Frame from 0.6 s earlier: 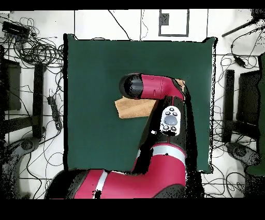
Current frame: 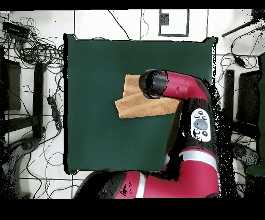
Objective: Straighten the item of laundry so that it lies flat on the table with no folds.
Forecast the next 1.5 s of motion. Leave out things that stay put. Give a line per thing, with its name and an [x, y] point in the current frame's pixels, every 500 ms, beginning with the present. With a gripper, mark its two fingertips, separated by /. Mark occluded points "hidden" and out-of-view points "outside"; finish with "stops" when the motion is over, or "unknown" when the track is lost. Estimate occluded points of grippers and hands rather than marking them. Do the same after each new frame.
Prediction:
gripper: [157, 83]/[157, 83] [164, 83]/[164, 83] [148, 80]/[148, 80] [124, 77]/[124, 77]

